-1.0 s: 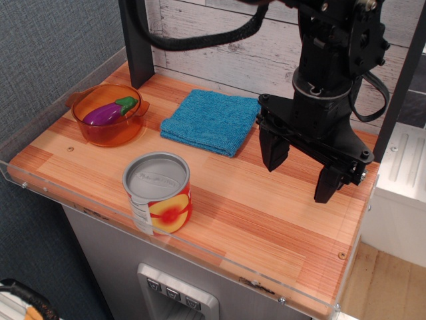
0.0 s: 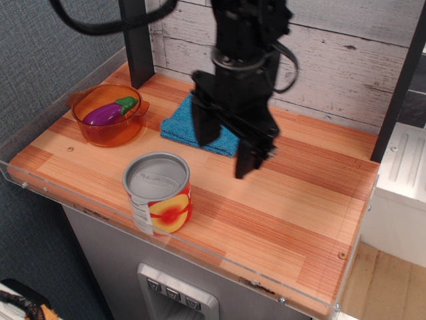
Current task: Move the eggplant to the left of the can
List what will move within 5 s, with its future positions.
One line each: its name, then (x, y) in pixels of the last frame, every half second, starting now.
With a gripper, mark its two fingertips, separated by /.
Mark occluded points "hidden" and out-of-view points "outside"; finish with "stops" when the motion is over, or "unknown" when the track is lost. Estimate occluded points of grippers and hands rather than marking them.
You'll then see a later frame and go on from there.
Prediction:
purple toy eggplant: (109, 113) (109, 113) (109, 113) (109, 113) (109, 113) (109, 113) (109, 113) (107, 114) (106, 115) (98, 98) (93, 67)
black robot gripper: (205, 143)/(242, 176) (145, 108)/(177, 131) (109, 82)/(130, 103) (97, 76)/(112, 97) (93, 82)/(107, 103) (96, 94)/(111, 115) (99, 105)/(115, 125) (101, 108)/(114, 125) (102, 111)/(114, 125) (95, 95)/(109, 111) (90, 65)/(107, 82)

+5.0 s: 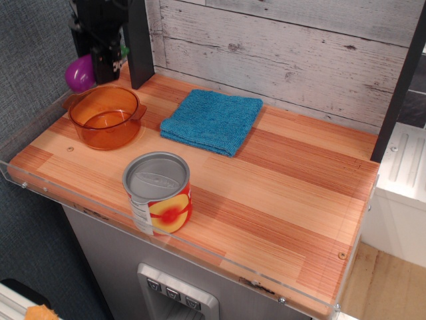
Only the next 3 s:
purple toy eggplant: (93, 67) (92, 83) (85, 120) (94, 142) (100, 154) (98, 165) (102, 171)
black robot gripper: (90, 65)/(107, 82) (88, 79)/(108, 100) (81, 115)/(101, 136) (92, 138)/(109, 157) (97, 151)/(113, 170) (94, 160)/(109, 178) (95, 163)/(110, 181)

